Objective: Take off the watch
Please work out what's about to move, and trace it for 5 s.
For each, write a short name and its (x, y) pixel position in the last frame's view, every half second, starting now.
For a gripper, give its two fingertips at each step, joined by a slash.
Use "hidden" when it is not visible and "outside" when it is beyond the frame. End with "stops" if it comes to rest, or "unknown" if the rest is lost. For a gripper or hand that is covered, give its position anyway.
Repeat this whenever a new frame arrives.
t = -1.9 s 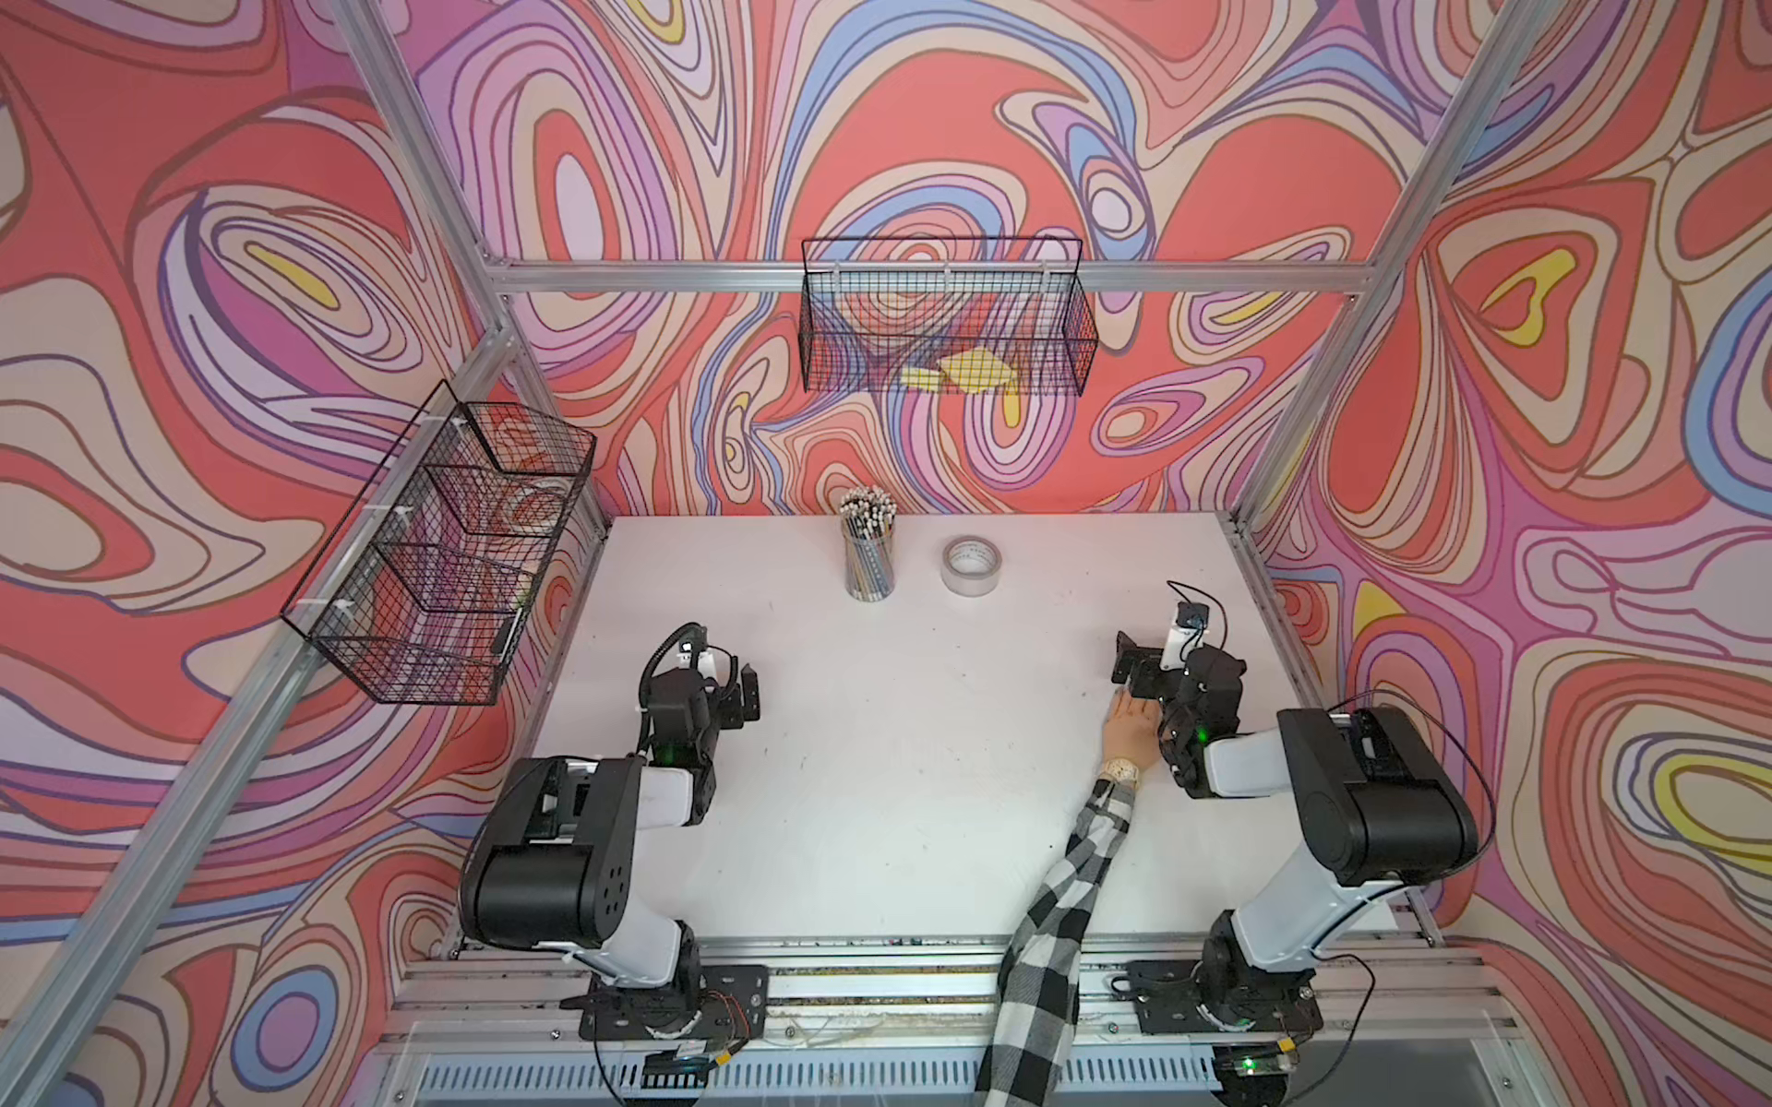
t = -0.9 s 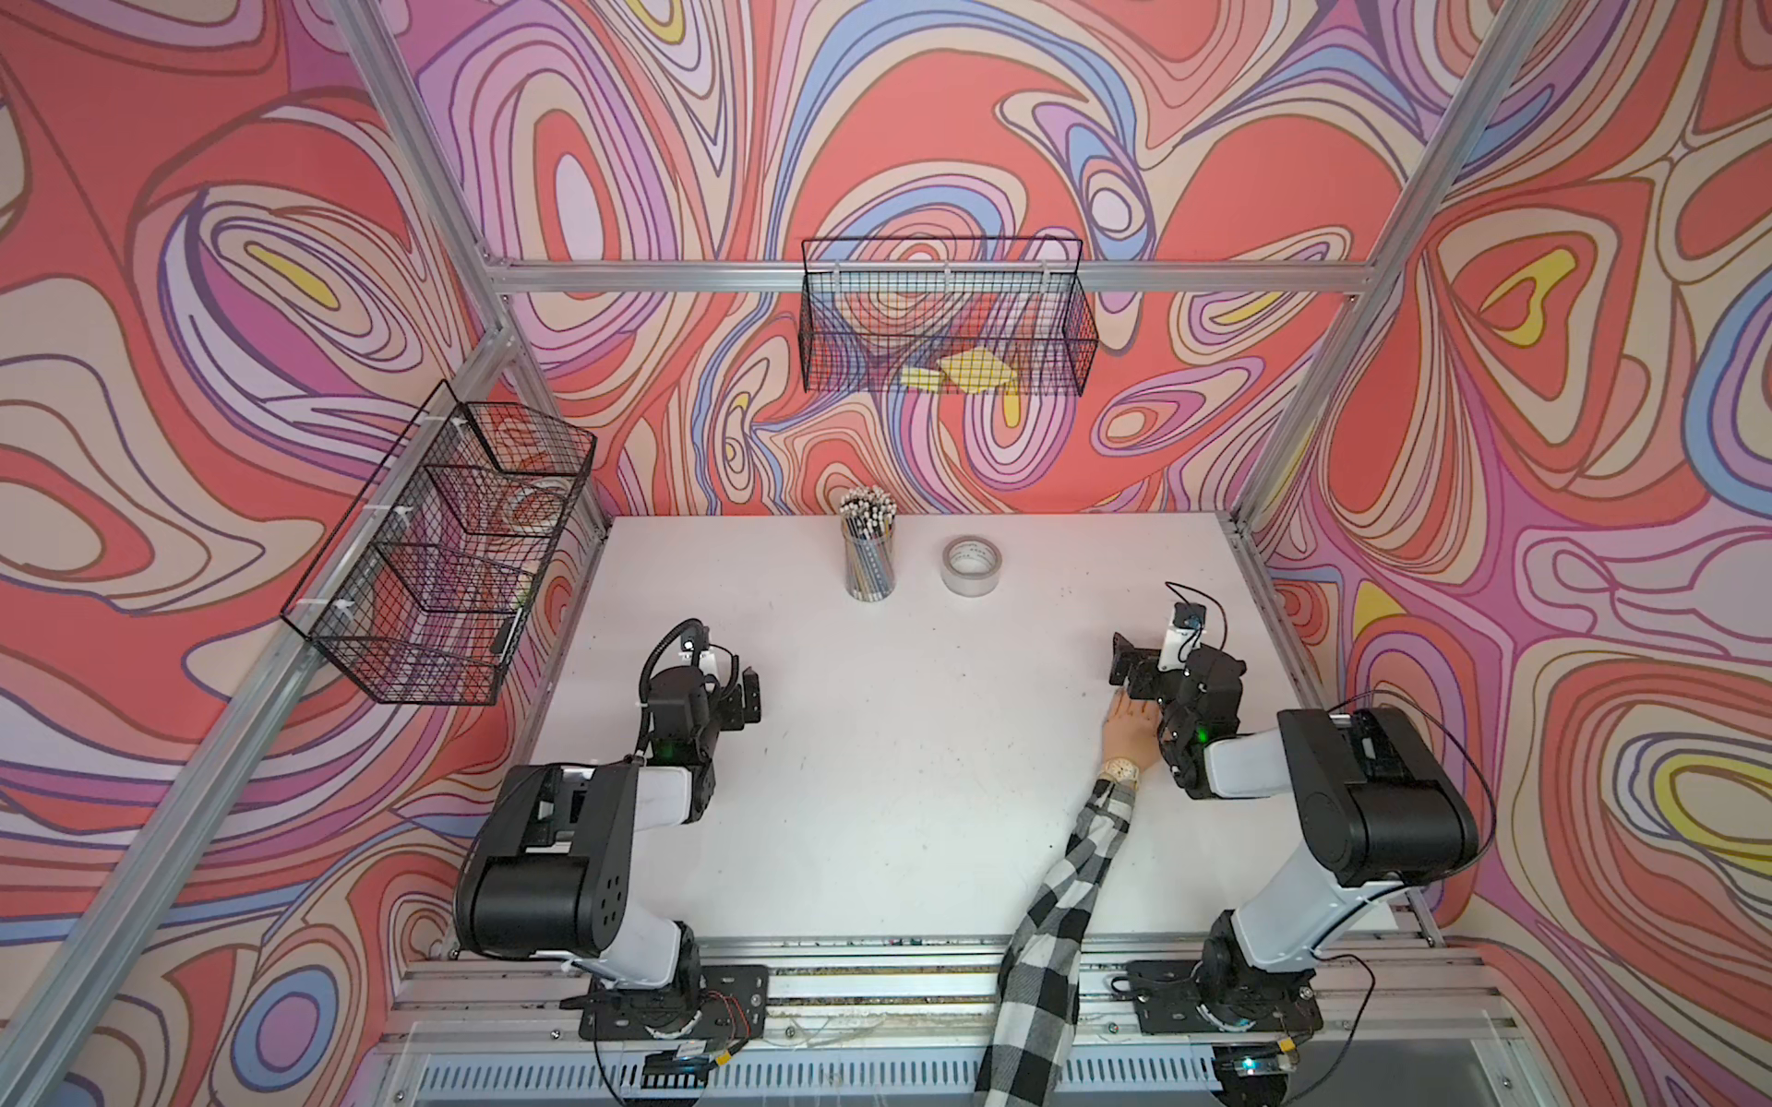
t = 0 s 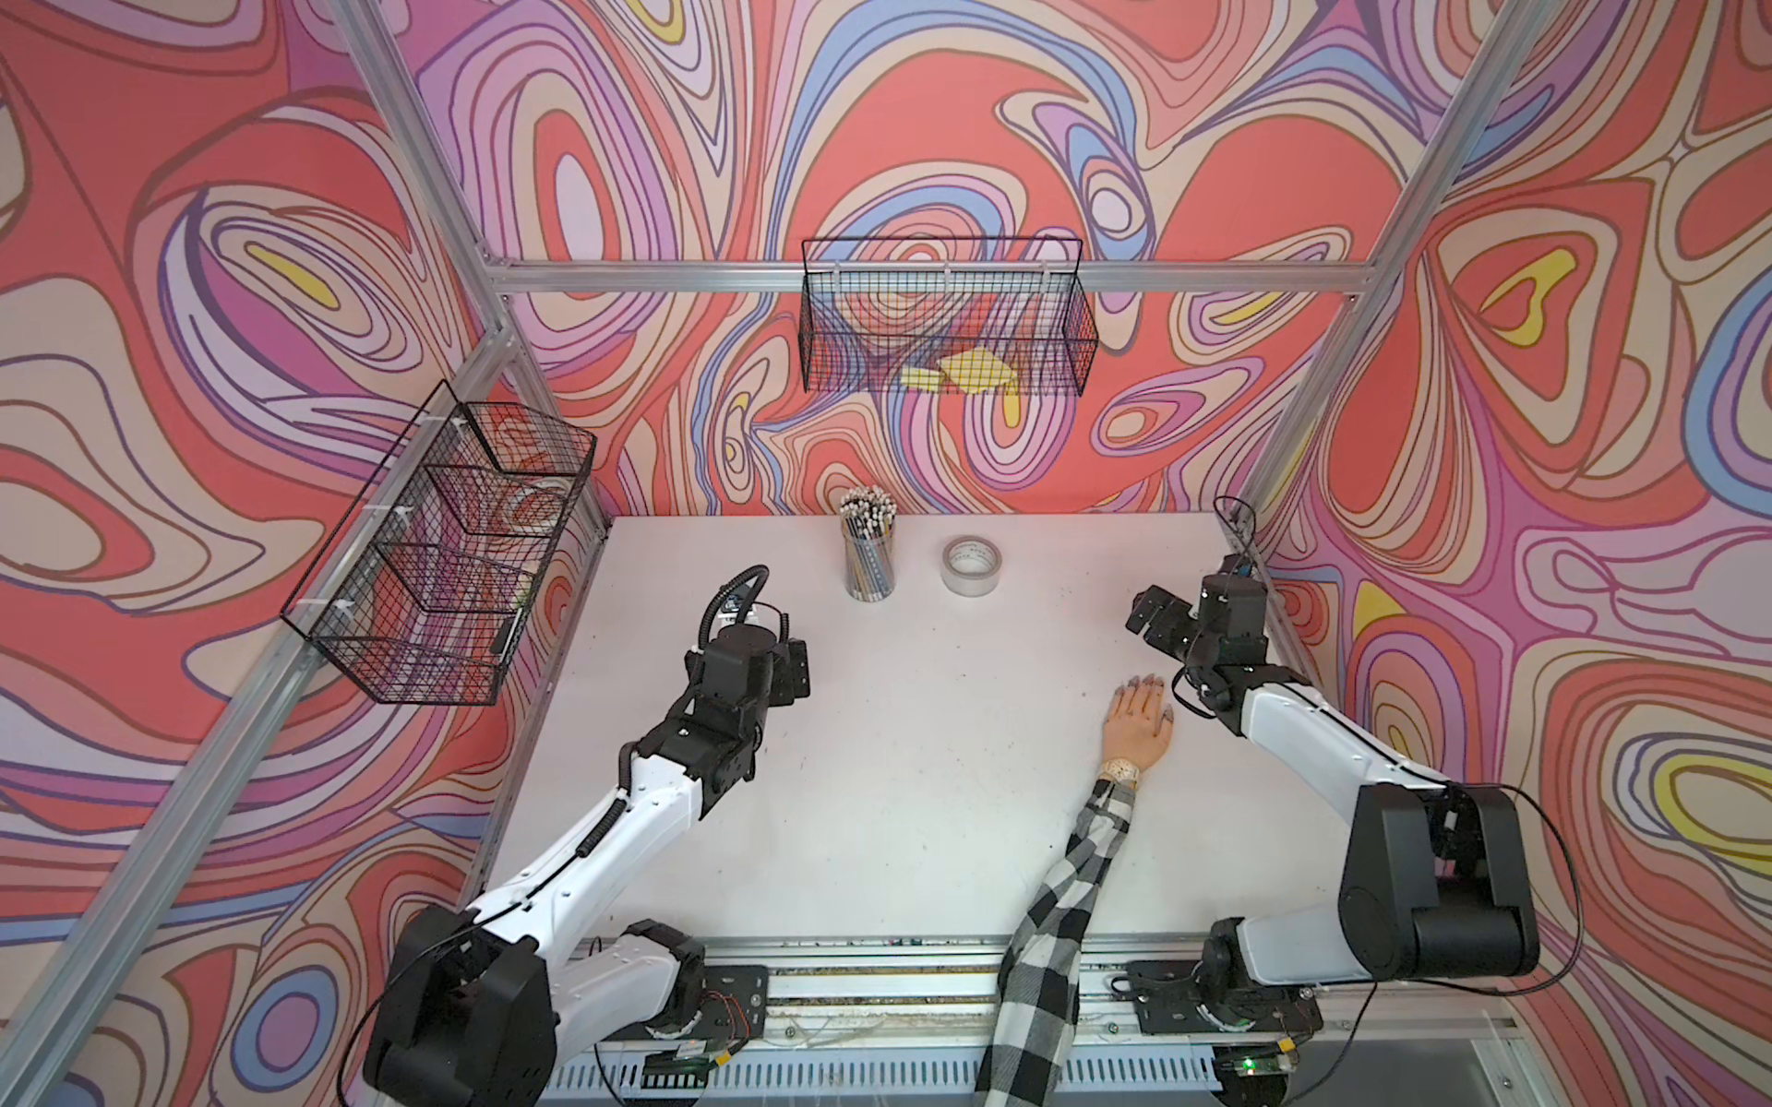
mannequin arm in plaid sleeve: (1066, 902) (1066, 902) (1066, 902) (1066, 902) (1066, 902) (1066, 901) (1066, 896) (1053, 888) (1031, 880) (991, 880) (954, 880)
beige wristwatch: (1116, 772) (1116, 772) (1116, 772) (1116, 772) (1116, 772) (1116, 771) (1112, 764) (1081, 746) (1039, 728) (985, 728) (934, 730)
robot's left gripper: (724, 648)/(793, 643) (774, 668)/(841, 668) (819, 684)/(885, 689) (844, 701)/(908, 710) (864, 700)/(928, 711) (873, 705)/(937, 716) (872, 701)/(937, 712) (836, 691)/(907, 700) (794, 701)/(866, 704) (776, 710)/(848, 706) (769, 716)/(842, 708)
robot's right gripper: (1138, 598)/(1195, 628) (1135, 626)/(1186, 662) (1135, 686)/(1181, 731) (1128, 728)/(1173, 776) (1116, 728)/(1155, 775) (1117, 719)/(1146, 761) (1120, 732)/(1126, 742) (1116, 708)/(1122, 716) (1035, 696)/(1045, 702) (980, 692)/(992, 695) (909, 694)/(940, 697)

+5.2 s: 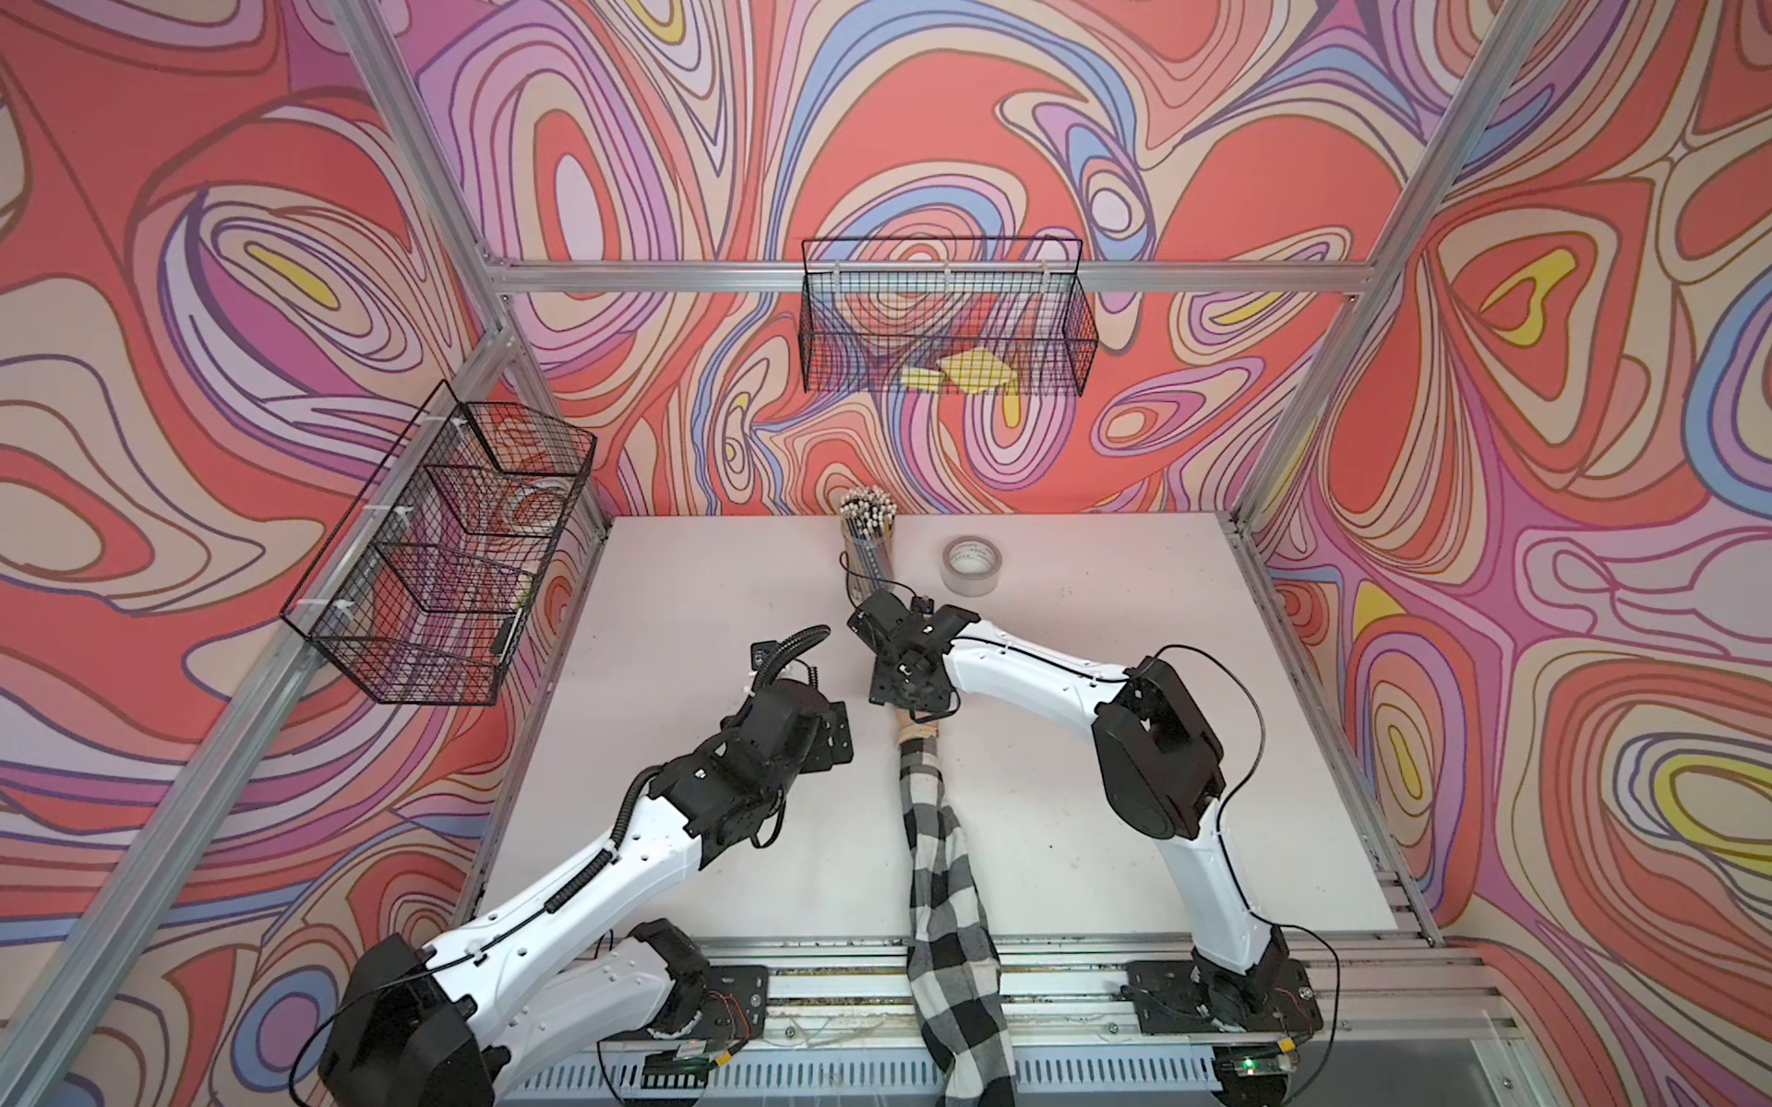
robot's left gripper: (767, 719)/(839, 710) (765, 727)/(836, 716) (782, 733)/(850, 721) (806, 715)/(869, 700) (813, 719)/(873, 702) (821, 738)/(878, 718) (825, 745)/(881, 726) (829, 745)/(884, 726) stops
robot's right gripper: (884, 690)/(922, 697) (893, 680)/(934, 690) (939, 704)/(979, 712) (938, 708)/(975, 717) (926, 696)/(956, 701) (916, 713)/(943, 718) (912, 723)/(939, 727) (911, 727)/(936, 730) (911, 726)/(931, 728) (918, 725)/(926, 726) (928, 725)/(948, 731)

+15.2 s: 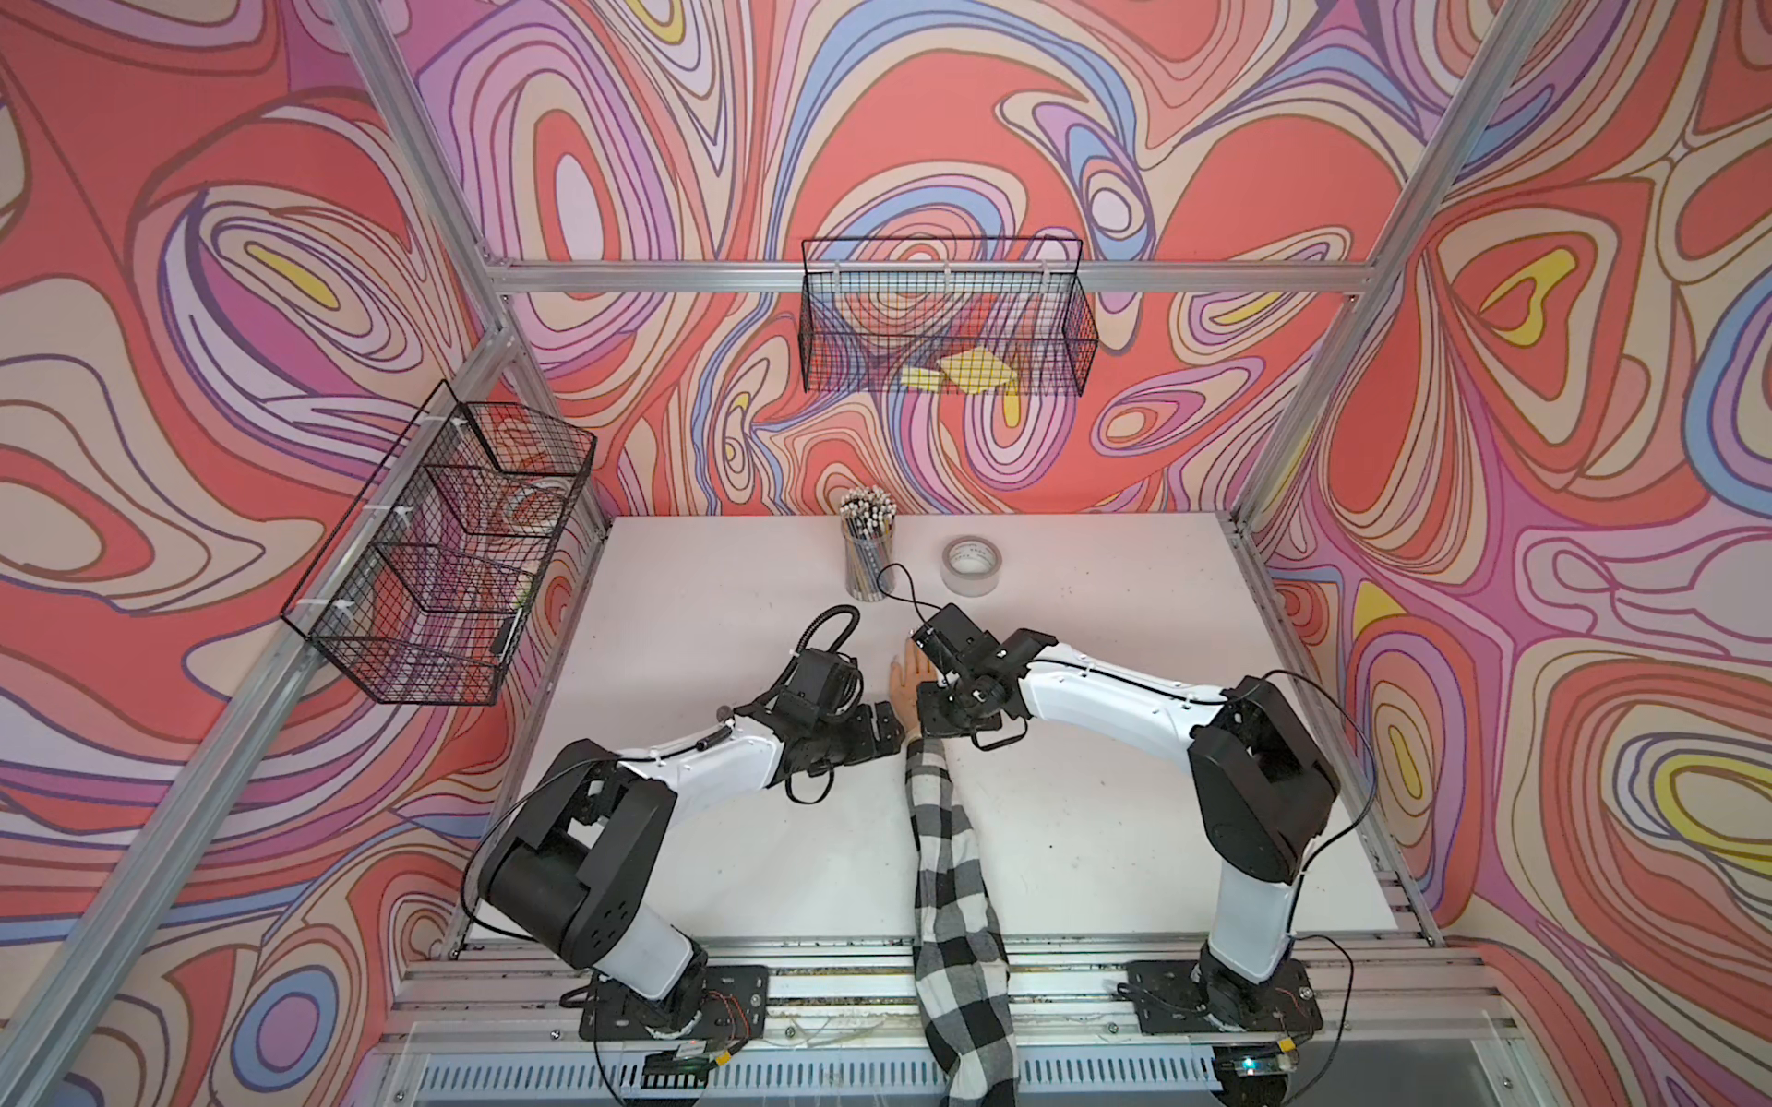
robot's right gripper: (932, 723)/(936, 723) (935, 721)/(937, 721) (927, 703)/(946, 712) (910, 695)/(945, 697) (927, 725)/(960, 721) (938, 726)/(960, 723) stops

